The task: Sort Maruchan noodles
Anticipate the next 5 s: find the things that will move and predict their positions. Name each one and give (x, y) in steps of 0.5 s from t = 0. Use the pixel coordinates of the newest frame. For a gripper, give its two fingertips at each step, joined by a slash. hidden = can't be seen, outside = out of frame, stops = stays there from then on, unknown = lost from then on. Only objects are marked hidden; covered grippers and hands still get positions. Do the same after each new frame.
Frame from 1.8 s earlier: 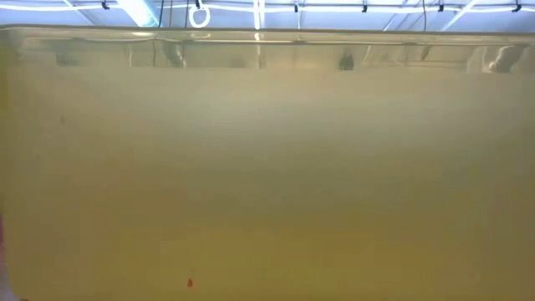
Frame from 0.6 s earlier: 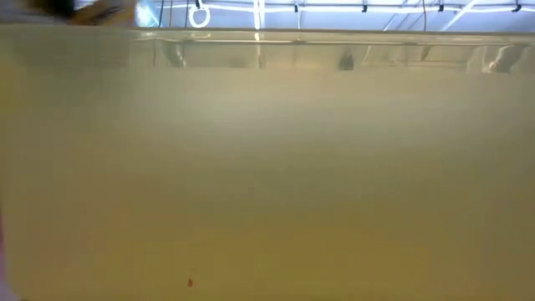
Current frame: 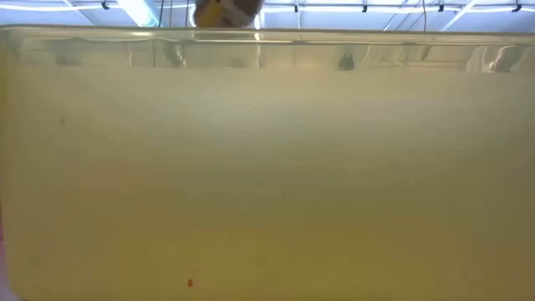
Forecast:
yellow Maruchan noodle packet: (228, 0) (248, 0) hidden hidden hidden (372, 35) hidden hidden hidden hidden hidden
right gripper: outside outside outside outside outside (405, 58)/(390, 49) (468, 130)/(456, 125) (466, 146)/(454, 142) (460, 148)/(447, 144) (460, 144)/(441, 140) (456, 143)/(430, 139)

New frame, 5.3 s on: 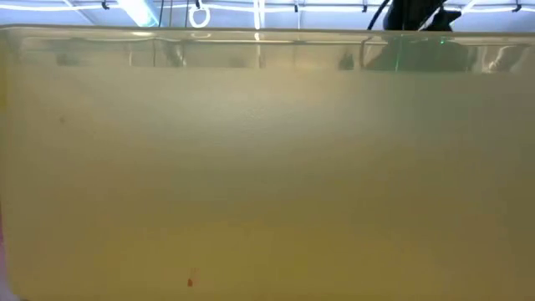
left gripper: outside outside outside outside outside outside outside outside outside (213, 88)/(247, 84) (222, 118)/(255, 114)
right gripper: (451, 150)/(422, 146) (448, 126)/(419, 122) (451, 145)/(431, 140) (445, 137)/(431, 133) (453, 137)/(441, 133) (452, 121)/(440, 117) (454, 150)/(442, 145) (461, 163)/(448, 159) (443, 124)/(430, 120) (408, 59)/(395, 55) (403, 36)/(416, 30)

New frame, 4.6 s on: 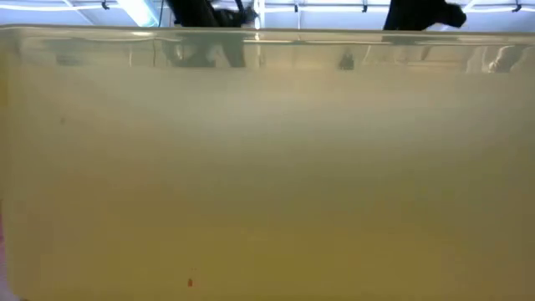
yellow Maruchan noodle packet: hidden hidden hidden hidden hidden (266, 88) (270, 45) (273, 9) (268, 4) (290, 9) (397, 54)
left gripper: (213, 88)/(247, 84) (224, 126)/(257, 122) (234, 164)/(267, 160) (241, 159)/(271, 154) (246, 123)/(269, 119) (251, 88)/(267, 84) outside outside outside outside outside
right gripper: (401, 46)/(388, 42) (403, 33)/(423, 26) (405, 21)/(458, 11) (390, 15)/(459, 9) (365, 13)/(436, 16) (339, 11)/(413, 23) (301, 12)/(353, 19) (270, 12)/(301, 15) (268, 10)/(283, 6) (292, 16)/(302, 12) (401, 58)/(392, 54)

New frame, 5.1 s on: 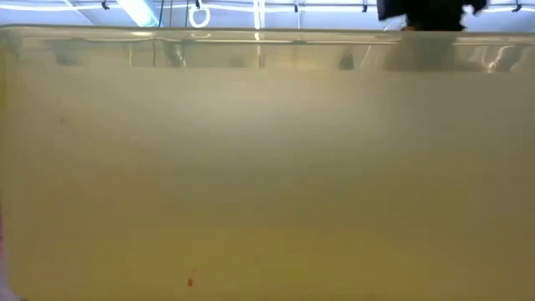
left gripper: outside outside (231, 2)/(192, 0) (231, 5)/(189, 1) (231, 11)/(185, 3) (233, 11)/(185, 3) (239, 3)/(192, 0) outside outside (232, 12)/(179, 22) (186, 2)/(138, 18)
right gripper: (422, 67)/(410, 63) (426, 134)/(414, 130) (420, 149)/(405, 145) (407, 160)/(390, 156) (388, 170)/(372, 165) (398, 171)/(381, 167) (456, 157)/(440, 153) (507, 125)/(489, 120) (483, 85)/(461, 83) (435, 71)/(403, 79) (344, 75)/(326, 74)

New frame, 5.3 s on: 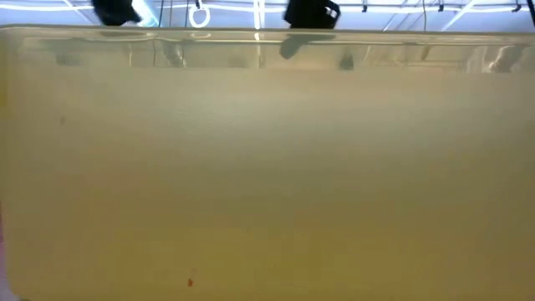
translucent yellow plastic bin: (276, 166) (276, 166) (276, 166) (276, 166) (276, 166) (276, 166) (276, 166) (288, 149) (322, 121) (296, 143) (274, 148)
orange and blue noodle packet: hidden hidden hidden hidden hidden hidden (307, 0) (372, 22) (414, 59) (412, 46) (427, 55)
left gripper: (139, 21)/(110, 27) (82, 10)/(47, 20) (82, 20)/(50, 21) (120, 8)/(68, 11) outside outside outside outside outside (192, 84)/(134, 63) (203, 123)/(154, 96)
right gripper: (293, 54)/(283, 57) (272, 146)/(247, 142) (276, 184)/(247, 180) (270, 139)/(251, 135) outside outside outside outside (391, 21)/(376, 9) (393, 17)/(376, 4) (402, 24)/(385, 11)

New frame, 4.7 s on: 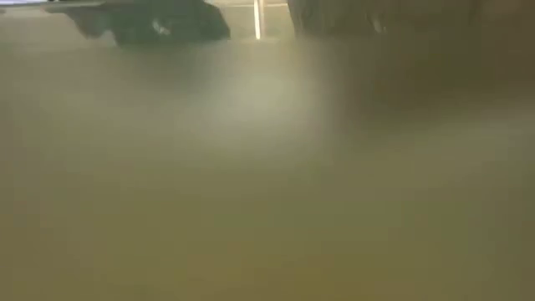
translucent yellow plastic bin: (276, 155) (273, 145) (265, 120) (194, 113) (188, 155) (197, 156) (223, 158) (273, 169) (284, 174) (298, 174) (344, 176)
orange and blue noodle packet: (410, 38) (436, 64) (429, 46) (351, 0) hidden hidden (138, 46) (183, 79) (208, 136) (224, 139) (253, 137)
left gripper: (192, 84)/(134, 63) (209, 143)/(163, 112) (195, 155)/(150, 125) (156, 134)/(109, 131) (159, 142)/(109, 142) (153, 142)/(107, 141) (134, 142)/(102, 139) (113, 132)/(98, 137) (125, 134)/(115, 142) (105, 119)/(96, 125) (176, 156)/(168, 162)
right gripper: (393, 13)/(376, 0) (406, 29)/(389, 17) (395, 19)/(379, 7) outside (263, 79)/(450, 16) (237, 43)/(416, 25) (182, 9)/(365, 52) (205, 40)/(368, 95) (238, 51)/(363, 101) (322, 78)/(348, 85) (293, 169)/(313, 159)

